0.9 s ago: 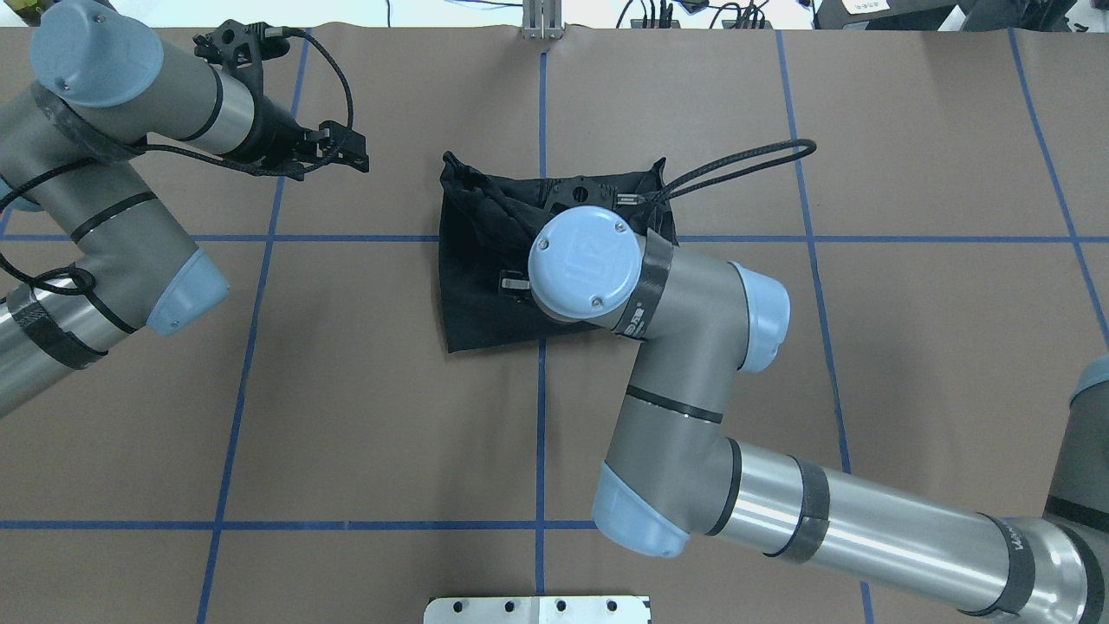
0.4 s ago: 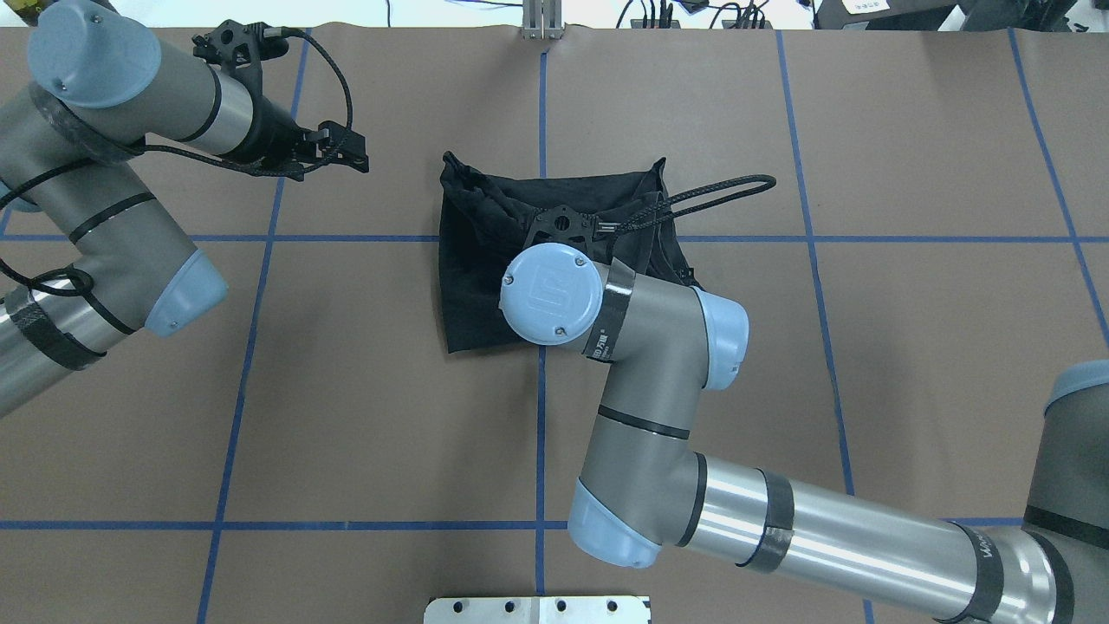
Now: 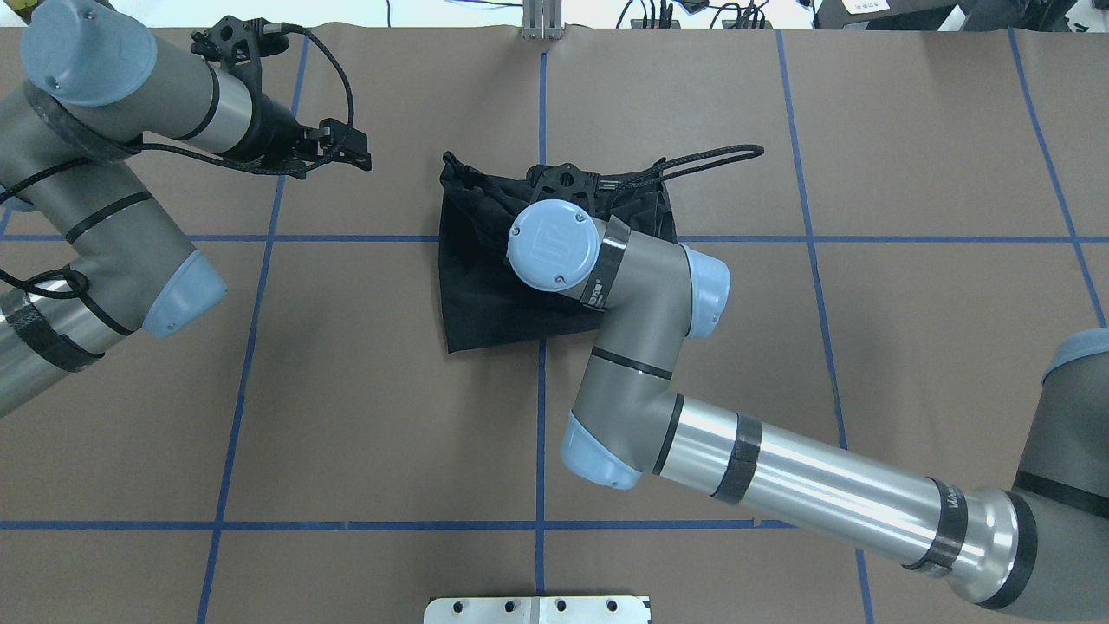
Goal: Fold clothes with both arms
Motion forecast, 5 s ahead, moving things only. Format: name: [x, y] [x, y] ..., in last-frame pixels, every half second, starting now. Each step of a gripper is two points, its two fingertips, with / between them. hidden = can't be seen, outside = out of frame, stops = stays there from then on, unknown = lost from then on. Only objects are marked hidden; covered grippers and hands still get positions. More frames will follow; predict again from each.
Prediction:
black T-shirt: [558, 255] [569, 232] [585, 197] stops
robot's left gripper: [308, 171]/[368, 164] [303, 175]/[363, 169] [294, 185]/[355, 178] [294, 186]/[354, 179] [293, 185]/[355, 177] [289, 185]/[353, 177] [282, 190]/[346, 182] [268, 181]/[333, 176] [157, 138]/[227, 151] outside outside
robot's right gripper: [556, 265]/[556, 265] [588, 184]/[588, 184] [603, 137]/[604, 137] [609, 157]/[635, 155] [635, 147]/[646, 145] [620, 87]/[620, 87] [637, 104]/[656, 103] [657, 128]/[719, 129] [771, 133]/[836, 133] [928, 180]/[997, 169] [1098, 264]/outside

